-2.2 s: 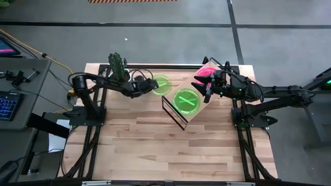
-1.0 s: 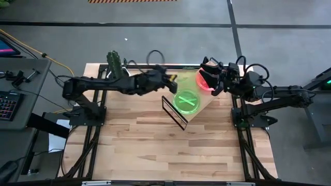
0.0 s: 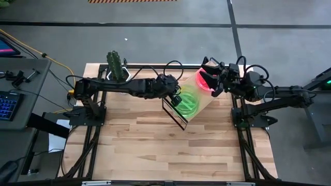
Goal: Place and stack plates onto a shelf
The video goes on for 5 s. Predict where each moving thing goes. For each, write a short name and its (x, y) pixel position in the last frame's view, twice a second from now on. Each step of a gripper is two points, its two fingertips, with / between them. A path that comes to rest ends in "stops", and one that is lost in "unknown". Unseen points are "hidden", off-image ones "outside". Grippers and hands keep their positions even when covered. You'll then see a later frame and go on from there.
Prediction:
translucent green plate: (186, 100) (186, 105) (186, 106) (186, 106) (185, 107) (186, 106) (187, 103) (189, 99) stops
robot's left gripper: (178, 87)/(178, 87) (178, 88)/(179, 90) (172, 76)/(175, 80) (147, 67)/(148, 71) (143, 68)/(143, 71) (143, 68)/(143, 71) (143, 68)/(143, 71) (143, 68)/(143, 71) (144, 71)/(145, 74) (142, 83)/(142, 83) (135, 90)/(135, 90)
robot's right gripper: (200, 71)/(201, 66) (200, 72)/(201, 67) (198, 76)/(199, 71) (191, 101)/(191, 100) (190, 100)/(190, 100) (186, 105)/(186, 105) (186, 106)/(186, 106) (189, 100)/(189, 100) (192, 94)/(192, 94) (202, 91)/(202, 91) (200, 89)/(200, 89)

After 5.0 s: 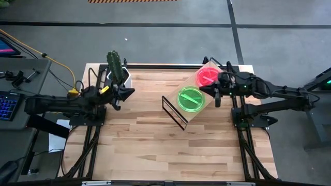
robot's left gripper: (135, 90)/(135, 90) (133, 95)/(133, 95) (133, 97)/(133, 97) (133, 97)/(133, 97) (134, 97)/(134, 97) (134, 100)/(134, 100) (133, 104)/(133, 104) (130, 102)/(130, 102) stops
robot's right gripper: (200, 89)/(200, 89) (203, 85)/(203, 85) (208, 92)/(208, 92) (213, 104)/(213, 104) (215, 106)/(215, 106) (211, 111)/(211, 111) (208, 115)/(208, 115) stops

